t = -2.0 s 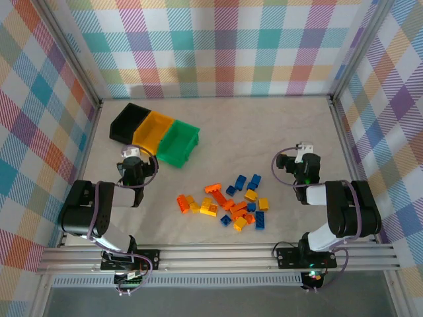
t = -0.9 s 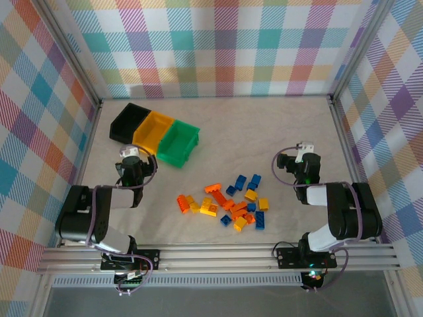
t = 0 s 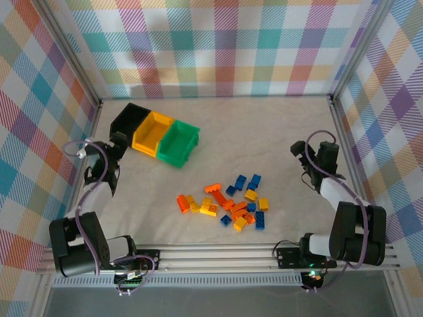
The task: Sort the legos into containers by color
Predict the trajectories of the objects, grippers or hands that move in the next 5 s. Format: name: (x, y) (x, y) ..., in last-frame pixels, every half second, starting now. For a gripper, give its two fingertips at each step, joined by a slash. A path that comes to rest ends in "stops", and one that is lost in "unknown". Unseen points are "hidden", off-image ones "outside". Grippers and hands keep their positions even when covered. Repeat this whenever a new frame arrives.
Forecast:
black bin: (129, 124) (129, 124) (129, 124) (143, 135) (172, 146) (180, 151) stops
yellow bin: (153, 133) (153, 133) (153, 133) (170, 139) (201, 147) (210, 150) stops
green bin: (178, 143) (178, 143) (178, 143) (198, 142) (231, 149) (241, 149) stops
small blue brick: (256, 179) (256, 179) (256, 179) (256, 179) (256, 179) (256, 179) (256, 179) (256, 180) hidden hidden (236, 151)
robot's left gripper: (110, 156)/(120, 137) (149, 130)/(167, 124) (156, 137)/(171, 138) (179, 137)/(184, 138) (213, 147)/(218, 147) (221, 149)/(229, 149) (206, 145)/(230, 143) (182, 172)/(206, 169) (174, 171)/(197, 166) (170, 177)/(192, 170) (166, 183)/(188, 175)
robot's right gripper: (296, 147)/(308, 163) (272, 145)/(289, 156) (269, 152)/(287, 162) (272, 150)/(291, 161) (275, 150)/(294, 161) (276, 152)/(295, 163) (258, 164)/(273, 171) (252, 177)/(265, 182) (258, 178)/(265, 181) (245, 144)/(251, 145) (233, 137)/(249, 139)

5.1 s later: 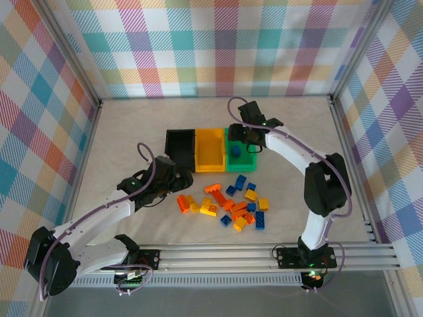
long orange brick: (183, 203) (182, 205) (180, 206) (188, 188) (204, 159) (213, 152) (214, 156) stops
robot's left gripper: (165, 184)/(187, 177) (174, 199)/(191, 196) (177, 203)/(184, 201) (178, 197)/(182, 196) (209, 145)/(213, 144) (204, 144)/(220, 142) (200, 180)/(221, 183) (207, 205)/(221, 209) (208, 201)/(214, 202) (179, 153)/(185, 152) (175, 147)/(193, 142)
robot's right gripper: (232, 135)/(249, 137) (237, 155)/(254, 156) (239, 157)/(256, 158) (241, 158)/(257, 159) (246, 164)/(263, 166) (249, 168)/(267, 171) (250, 174)/(268, 177) (250, 175)/(268, 178) (250, 175)/(268, 177) (250, 176)/(268, 178) (249, 178)/(267, 181)

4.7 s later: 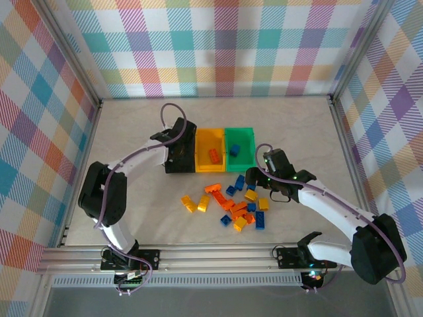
small blue brick: (251, 187) hidden hidden hidden (243, 157) hidden (243, 158) stops
long orange brick: (213, 188) (213, 188) (213, 188) (213, 188) (213, 188) hidden hidden (231, 190) (230, 190) hidden hidden
small blue brick: (231, 191) (231, 191) (231, 191) (231, 191) (231, 191) (231, 191) (231, 191) (235, 196) (239, 199) stops
robot's left gripper: (177, 151)/(185, 148) (178, 146)/(200, 139) (178, 173)/(200, 166) (176, 178)/(198, 172) (176, 183)/(197, 177) (192, 189)/(214, 190) (201, 182)/(222, 187) (205, 185)/(216, 188) (203, 186)/(220, 191) (219, 186)/(232, 191) (222, 190)/(232, 195)
robot's right gripper: (249, 176)/(267, 179) (248, 184)/(266, 186) (248, 184)/(259, 187) (250, 174)/(257, 175) (238, 147)/(247, 148) (237, 145)/(254, 147) (246, 161)/(263, 163) (247, 161)/(264, 164) (246, 161)/(263, 164) (248, 166)/(264, 168) (248, 166)/(265, 168)

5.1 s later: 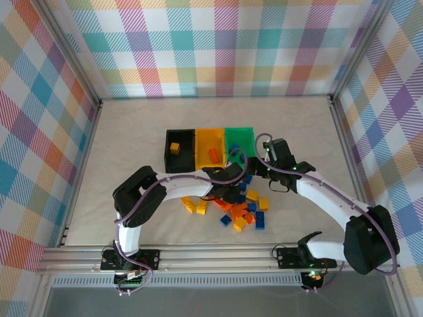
small blue brick: (242, 187) (242, 187) (242, 187) (242, 187) hidden hidden hidden (235, 153) stops
robot's left gripper: (221, 190)/(233, 196) (223, 187)/(230, 190) (207, 145)/(214, 145) (204, 142)/(223, 142) (198, 163)/(222, 163) (179, 181)/(203, 179) (179, 181)/(202, 179) (179, 185)/(202, 183) (183, 191)/(204, 191) (184, 200)/(200, 201) (196, 198)/(211, 200)
robot's right gripper: (248, 166)/(265, 168) (249, 166)/(265, 169) (249, 167)/(266, 170) (249, 172)/(266, 174) (238, 186)/(255, 187) (238, 185)/(247, 186) (239, 169)/(246, 170) (234, 142)/(243, 143) (232, 145)/(249, 147) (241, 169)/(257, 170) (241, 169)/(258, 171)

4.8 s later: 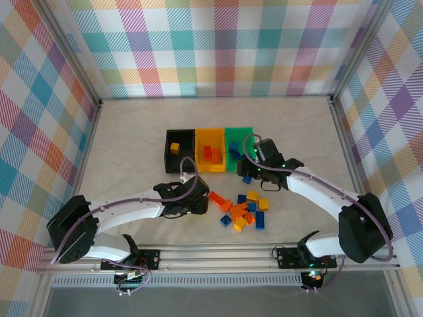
robot's left gripper: (188, 202)/(203, 204) (196, 200)/(210, 203) (201, 203)/(208, 205) (179, 157)/(186, 155) (174, 147)/(181, 145) (170, 145)/(193, 138) (168, 180)/(188, 171) (168, 185)/(187, 175) (169, 185)/(188, 176) (171, 188)/(191, 180) (191, 190)/(211, 191)
robot's right gripper: (241, 168)/(257, 170) (242, 169)/(259, 171) (244, 167)/(261, 169) (244, 166)/(261, 168) (246, 168)/(263, 170) (247, 175)/(264, 177) (243, 179)/(259, 183) (249, 178)/(257, 179) (249, 165)/(256, 166) (234, 146)/(245, 147) (232, 145)/(250, 146)

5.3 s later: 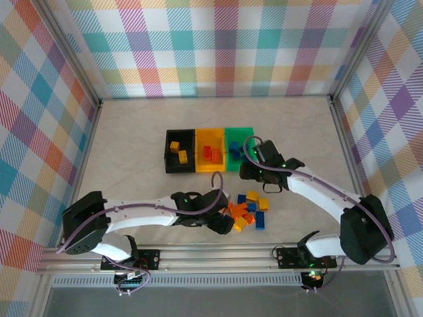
robot's left gripper: (210, 212)/(228, 222) (214, 216)/(227, 227) (219, 217)/(226, 223) (221, 194)/(229, 198) (232, 147)/(239, 148) (233, 146)/(252, 147) (214, 161)/(237, 162) (192, 179)/(215, 178) (184, 180)/(207, 179) (157, 186)/(181, 182) (149, 189)/(173, 184)
robot's right gripper: (244, 171)/(261, 173) (247, 171)/(264, 173) (248, 172)/(265, 174) (250, 172)/(268, 174) (253, 173)/(271, 176) (254, 177)/(271, 180) (258, 196)/(273, 198) (259, 203)/(272, 205) (263, 203)/(271, 204) (220, 163)/(227, 163) (176, 144)/(182, 143)

